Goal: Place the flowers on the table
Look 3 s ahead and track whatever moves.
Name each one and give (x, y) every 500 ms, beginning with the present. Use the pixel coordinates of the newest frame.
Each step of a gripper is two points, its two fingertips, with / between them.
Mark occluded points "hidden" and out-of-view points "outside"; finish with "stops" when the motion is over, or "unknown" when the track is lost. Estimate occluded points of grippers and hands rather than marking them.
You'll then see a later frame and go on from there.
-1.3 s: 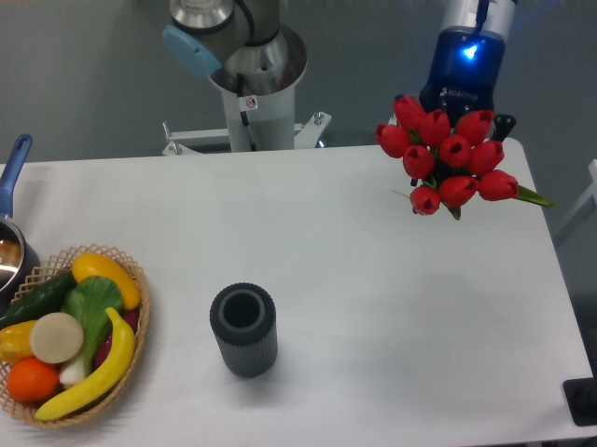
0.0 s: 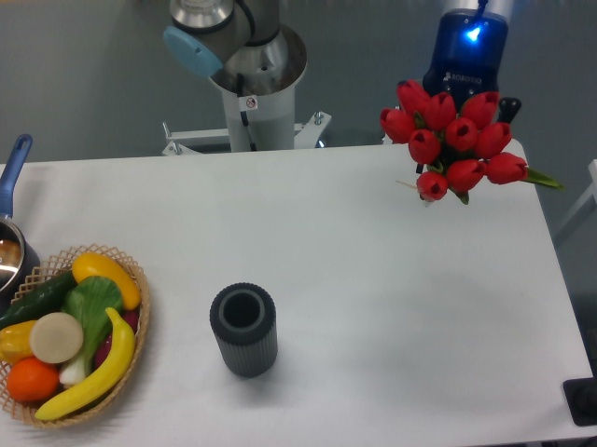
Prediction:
bouquet of red tulips: (456, 142) (456, 140) (436, 157) (402, 201) (374, 258) (347, 315) (347, 318)
gripper: (458, 178)/(420, 171) (466, 168)/(428, 164) (455, 165)/(419, 164) (422, 198)/(391, 194) (405, 225)/(377, 218) (399, 233)/(379, 227) (427, 233)/(376, 218)

